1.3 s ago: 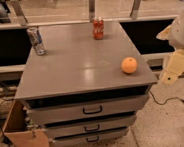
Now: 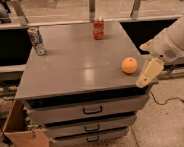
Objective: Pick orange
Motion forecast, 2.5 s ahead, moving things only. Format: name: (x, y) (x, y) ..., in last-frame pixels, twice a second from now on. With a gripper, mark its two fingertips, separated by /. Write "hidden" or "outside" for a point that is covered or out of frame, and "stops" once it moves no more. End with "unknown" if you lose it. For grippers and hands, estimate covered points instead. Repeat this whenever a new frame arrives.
orange: (129, 65) (129, 65) (129, 65) (129, 65) (127, 65) (125, 64)
robot gripper: (139, 85)/(140, 47) (129, 80)/(134, 46) (124, 77)/(130, 50) (122, 75)/(127, 55) (120, 72)/(125, 57) (119, 71)/(123, 58)

